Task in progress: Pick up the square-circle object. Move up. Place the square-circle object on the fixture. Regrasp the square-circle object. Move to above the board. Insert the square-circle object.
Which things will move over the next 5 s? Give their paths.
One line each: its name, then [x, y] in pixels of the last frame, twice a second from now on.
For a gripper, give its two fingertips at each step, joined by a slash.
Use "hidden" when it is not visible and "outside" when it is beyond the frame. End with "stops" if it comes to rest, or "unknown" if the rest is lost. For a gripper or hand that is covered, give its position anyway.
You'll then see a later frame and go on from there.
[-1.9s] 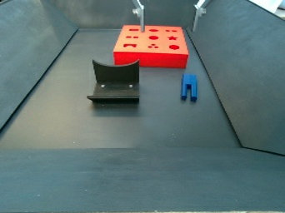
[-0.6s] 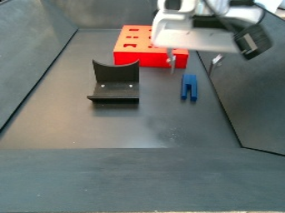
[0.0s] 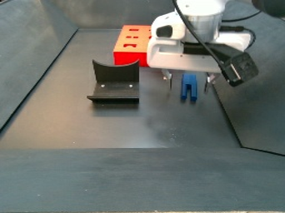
blue two-pronged peg: [189, 87] [188, 86] [188, 85] [187, 83] [186, 76] [190, 62] [193, 44] [194, 27] [177, 27] [162, 26] [148, 22]
gripper: [171, 89]/[203, 92] [171, 92]/[202, 95] [178, 91]/[192, 92] [179, 89]/[192, 90] [178, 81]/[192, 83] [180, 68]/[195, 70] [183, 50]/[199, 52] [187, 27]/[205, 29] [170, 31]/[187, 32] [150, 35]/[167, 36] [132, 36]/[150, 38]

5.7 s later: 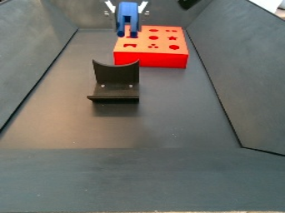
blue two-pronged peg: [128, 18] hidden hidden hidden hidden [115, 76] stops
gripper: [118, 28]/[136, 29] [109, 27]/[128, 27] [107, 42]/[124, 43] [109, 67]/[124, 67] [108, 86]/[123, 86] [97, 80]/[130, 80] [93, 60]/[129, 60] [90, 33]/[128, 33] [93, 7]/[130, 5] [93, 9]/[130, 5] [93, 10]/[131, 6]

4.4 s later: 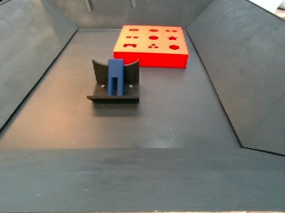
blue two-pronged peg: [115, 76] [115, 76] [115, 76] [115, 76] [115, 76] [115, 76] [115, 76] [116, 73] [111, 58] [104, 32] [98, 7]
gripper: [93, 8]/[130, 5] [93, 10]/[130, 6] [93, 8]/[132, 6] [93, 6]/[133, 4] [94, 12]/[134, 8] [100, 42]/[135, 39] [101, 64]/[134, 61] [111, 74]/[125, 73] [104, 54]/[119, 53] [95, 28]/[113, 28] outside

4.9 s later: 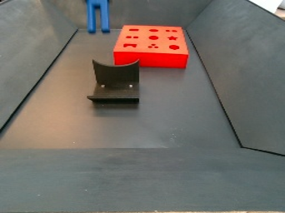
blue two-pronged peg: [98, 7] hidden hidden hidden hidden hidden [157, 0] [169, 8] [171, 13] stops
gripper: [89, 2]/[108, 2] outside outside outside outside outside outside [162, 5]/[173, 4] [165, 12]/[175, 11] stops

